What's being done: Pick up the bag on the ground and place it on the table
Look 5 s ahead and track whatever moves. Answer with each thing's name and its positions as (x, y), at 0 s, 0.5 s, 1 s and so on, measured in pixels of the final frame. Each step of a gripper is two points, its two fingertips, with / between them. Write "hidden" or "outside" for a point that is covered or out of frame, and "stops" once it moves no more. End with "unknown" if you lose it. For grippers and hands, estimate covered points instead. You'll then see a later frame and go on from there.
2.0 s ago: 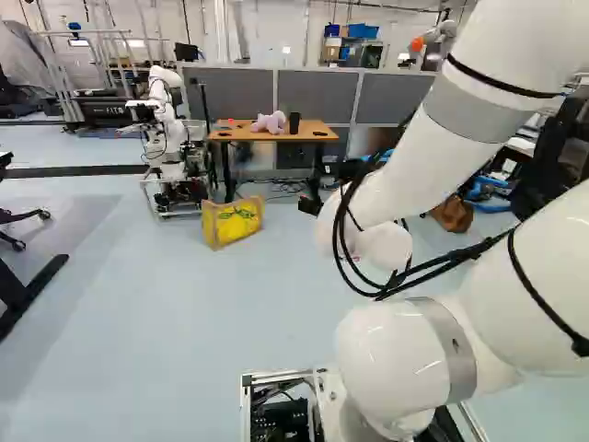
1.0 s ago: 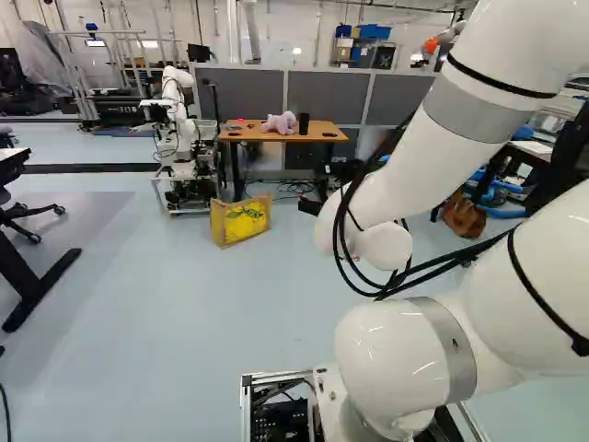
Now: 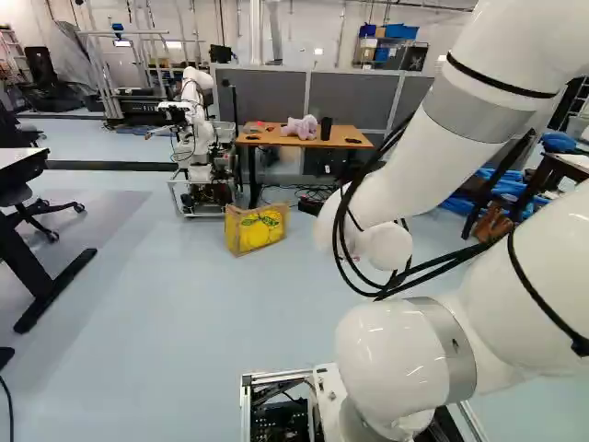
yellow lemon-print tote bag: (257, 228) (259, 233) (271, 237) (290, 240) (294, 250) (296, 262) (298, 275) (300, 288) (303, 304) (304, 309) (305, 309)

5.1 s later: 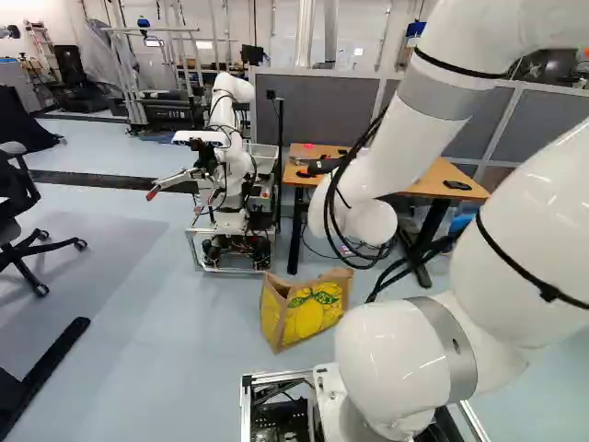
robot's right gripper: (301, 203)/(339, 202) (299, 211)/(336, 211) (298, 218)/(333, 220) (296, 224)/(330, 227) (294, 228)/(328, 231) (294, 236)/(327, 238) (293, 241)/(325, 244) (293, 246)/(324, 248) (292, 250)/(323, 256) (293, 253)/(321, 266) (294, 257)/(318, 275)

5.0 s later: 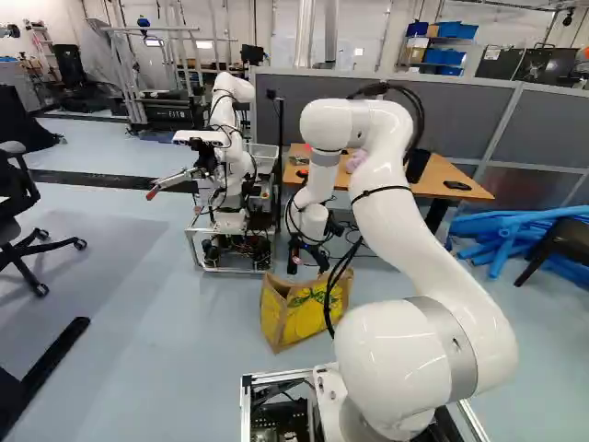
robot's right gripper: (294, 257)/(318, 275) (296, 260)/(314, 283) (299, 265)/(310, 290) (299, 270)/(308, 296) (299, 275)/(308, 301) (298, 280)/(307, 305) (298, 285)/(307, 310) (297, 289)/(306, 315) (300, 300)/(303, 308) (301, 301)/(302, 302) (302, 296)/(302, 297)

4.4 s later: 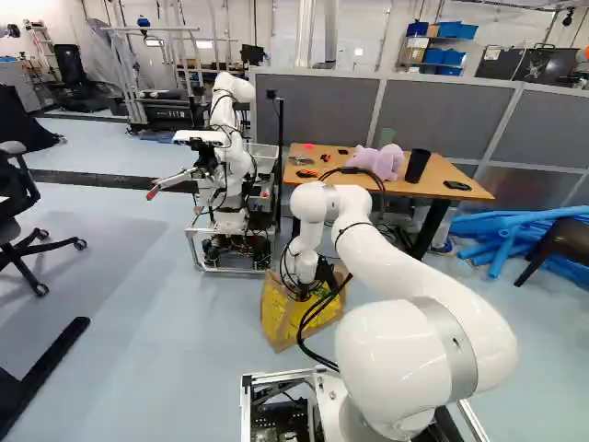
yellow lemon-print tote bag: (303, 308) (303, 302) (303, 296) (302, 291) (301, 287) (300, 282) (302, 277) (305, 274) (306, 270) (307, 265) (307, 260)
robot's right gripper: (301, 302)/(302, 303) (302, 297)/(302, 298) (302, 293)/(302, 294) (303, 288)/(303, 289) (303, 283)/(304, 283) (304, 277)/(305, 278) (305, 272)/(306, 272) (305, 266)/(306, 266) (306, 260)/(307, 260) (306, 254)/(308, 254) (307, 247)/(308, 247)

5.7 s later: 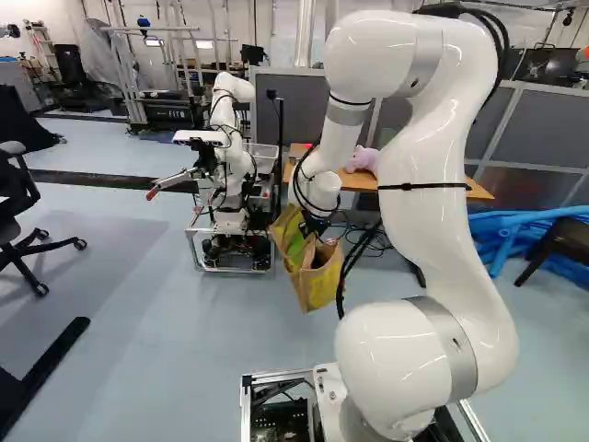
yellow lemon-print tote bag: (307, 258) (309, 260) (310, 259) (312, 257) (312, 255) (313, 252) (313, 248) (315, 243) (317, 238) (318, 233) (318, 226)
robot's right gripper: (308, 244)/(309, 244) (309, 247)/(310, 247) (310, 248)/(311, 248) (310, 243)/(312, 243) (311, 240)/(312, 240) (311, 235)/(312, 235) (311, 231)/(312, 231) (312, 228)/(313, 227) (312, 223)/(314, 223) (313, 217)/(315, 217) (312, 207)/(313, 207)

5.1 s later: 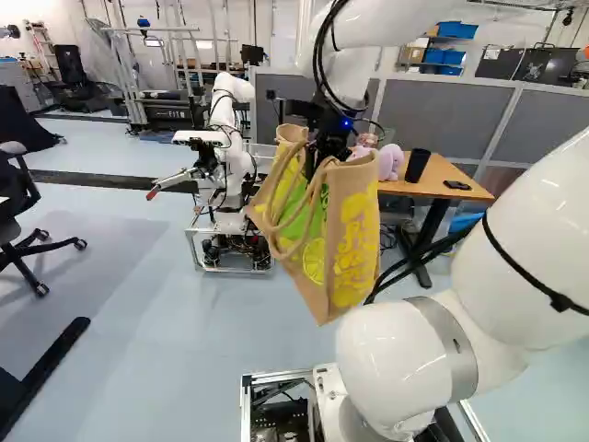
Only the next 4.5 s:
yellow lemon-print tote bag: (318, 225) (318, 212) (317, 191) (315, 170) (314, 150) (314, 134) (315, 129) stops
robot's right gripper: (311, 205)/(313, 205) (310, 192)/(312, 192) (308, 175)/(310, 175) (307, 155)/(309, 155) (306, 137)/(308, 137) (306, 121)/(307, 121) stops

